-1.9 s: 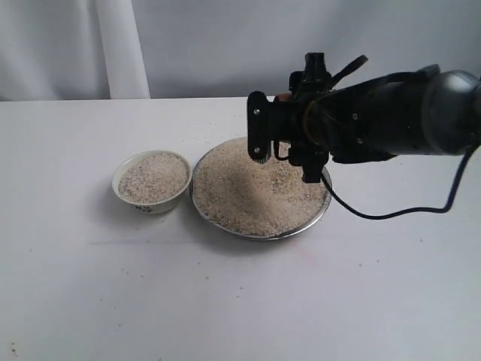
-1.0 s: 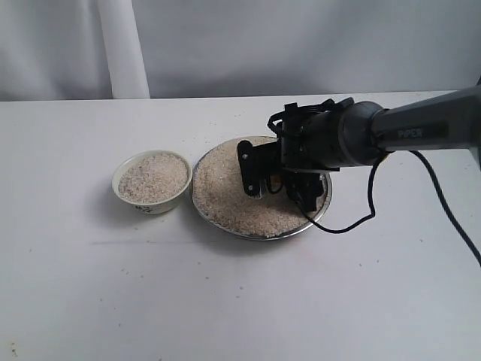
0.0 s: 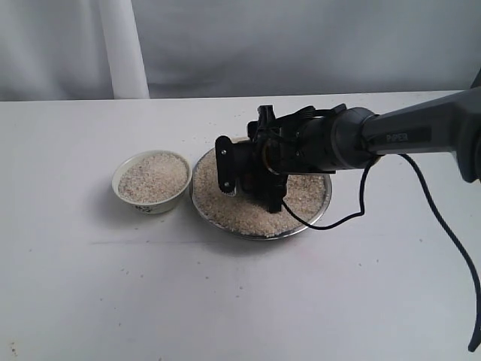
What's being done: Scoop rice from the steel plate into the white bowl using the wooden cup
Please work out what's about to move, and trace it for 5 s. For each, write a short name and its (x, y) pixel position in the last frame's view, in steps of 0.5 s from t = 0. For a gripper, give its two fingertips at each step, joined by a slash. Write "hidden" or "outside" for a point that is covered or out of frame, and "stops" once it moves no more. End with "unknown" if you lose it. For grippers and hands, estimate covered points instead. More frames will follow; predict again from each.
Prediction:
wooden cup: hidden hidden (254, 173) (240, 110) (191, 82) hidden (180, 134) (173, 129) (165, 125) (183, 103) (201, 82)
robot's right gripper: (259, 189)/(254, 148) (248, 190)/(250, 149) (248, 194)/(263, 156) (219, 133)/(246, 95) (183, 91)/(206, 44) (179, 141)/(182, 96) (189, 154)/(174, 113) (184, 148)/(162, 109) (179, 140)/(145, 107) (179, 123)/(141, 92) (172, 135)/(149, 91)

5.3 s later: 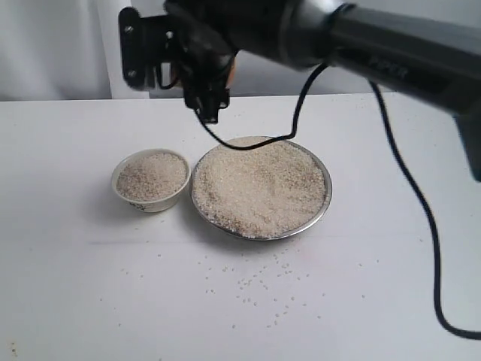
wooden cup: (212, 69) (274, 115) (307, 146) (297, 153) (286, 161) (275, 160) (264, 158) (256, 159) (245, 155) (225, 134) (204, 113)
robot's right gripper: (205, 98)/(202, 45) (307, 134)/(313, 92) (322, 172)/(319, 134) (316, 184)/(310, 147) (299, 192)/(293, 155) (267, 190)/(266, 153) (262, 192)/(264, 155) (247, 191)/(257, 158) (236, 189)/(249, 157) (223, 171)/(239, 140) (187, 135)/(206, 103)

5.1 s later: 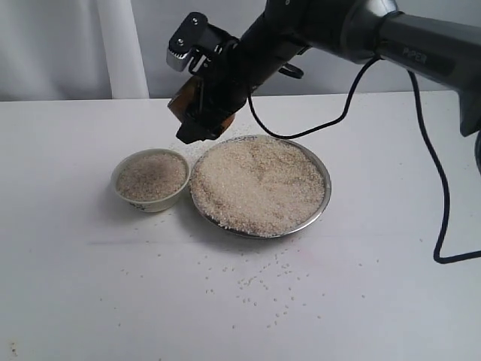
wooden cup: (200, 108) (184, 125) (175, 133) (168, 140) (164, 143) (164, 141) hidden hidden (162, 115) (160, 111) hidden
robot's right gripper: (181, 138)/(199, 105) (170, 150)/(179, 105) (176, 157)/(174, 114) (184, 152)/(174, 109) (188, 158)/(170, 117) (189, 151)/(168, 110) (183, 149)/(156, 110) (185, 144)/(155, 107) (187, 136)/(155, 101) (187, 131)/(150, 99) (185, 125)/(147, 95)

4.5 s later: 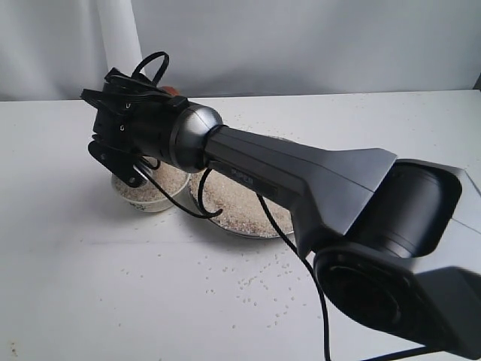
wooden cup: (160, 111) hidden hidden (217, 27) (351, 65) (377, 149) (371, 165) (376, 180) (381, 185) (385, 187) (385, 187)
robot's right gripper: (187, 131)/(150, 99) (185, 125)/(147, 95) (155, 129)/(145, 80) (190, 48)/outside (307, 98)/(347, 74) (360, 159)/(406, 140) (347, 182)/(388, 163) (346, 195)/(384, 174) (347, 192)/(386, 172) (353, 186)/(395, 169) (355, 169)/(399, 151)

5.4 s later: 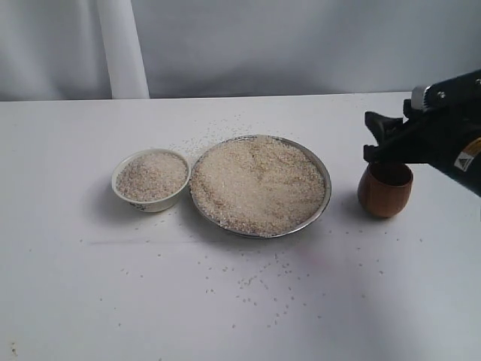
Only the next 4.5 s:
robot's right gripper: (370, 117)/(406, 105) (435, 39)/(435, 39) outside outside outside outside outside outside stops

